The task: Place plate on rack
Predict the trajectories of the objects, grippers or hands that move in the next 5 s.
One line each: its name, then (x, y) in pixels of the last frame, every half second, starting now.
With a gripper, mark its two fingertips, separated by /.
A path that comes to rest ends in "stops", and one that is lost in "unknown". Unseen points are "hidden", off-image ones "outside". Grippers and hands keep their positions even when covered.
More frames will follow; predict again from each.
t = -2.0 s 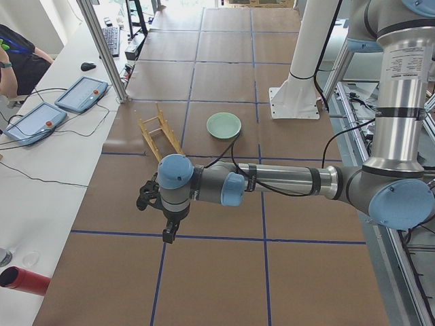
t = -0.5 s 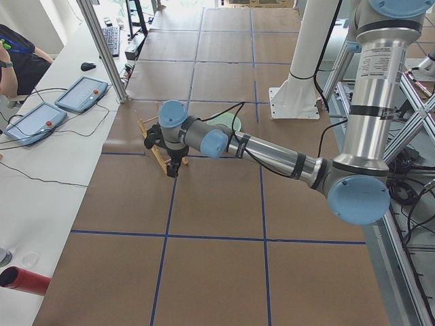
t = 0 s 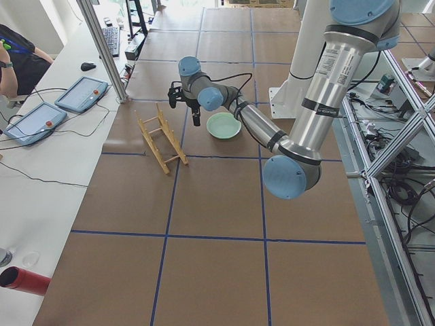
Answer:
pale green plate: (224, 126) (224, 126) (224, 126) (224, 126) (224, 126) (224, 126) (224, 126) (225, 127) (221, 121) (213, 104) (198, 92)
robot's left gripper: (197, 127)/(197, 111) (210, 113)/(205, 102) (214, 113)/(208, 105) (221, 118)/(217, 111) (221, 118)/(218, 114) (220, 117)/(219, 116) (220, 117)/(219, 116) (220, 118)/(220, 117) (220, 118)/(220, 118) (214, 98)/(214, 98) (196, 65)/(196, 64)

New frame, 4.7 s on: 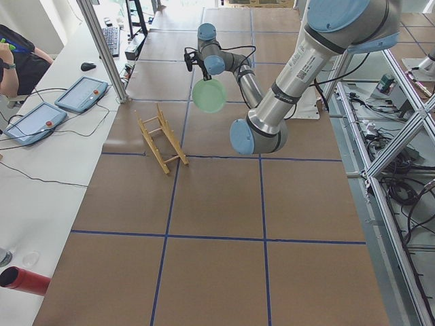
pale green plate: (209, 96) (189, 89) (169, 82) (151, 80) (142, 89) (141, 95) (141, 100) (144, 105) (148, 109) stops
robot's left gripper: (205, 81)/(205, 81) (187, 53)/(187, 53) (164, 48)/(164, 48) (146, 61)/(146, 60) (140, 69)/(140, 69) (135, 78)/(135, 78) (137, 82)/(136, 82) (141, 89)/(141, 89) (144, 95)/(144, 94) (144, 98)/(144, 97) (148, 102)/(144, 91)

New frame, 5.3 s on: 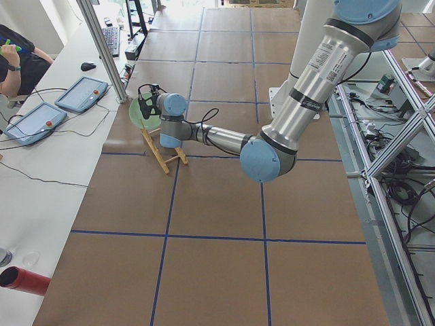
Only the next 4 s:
robot's left gripper: (157, 111)/(152, 93) (163, 137)/(161, 119) (163, 173)/(167, 154) (157, 201)/(168, 182) (160, 229)/(170, 207) (171, 233)/(179, 209) (176, 236)/(184, 211) stops

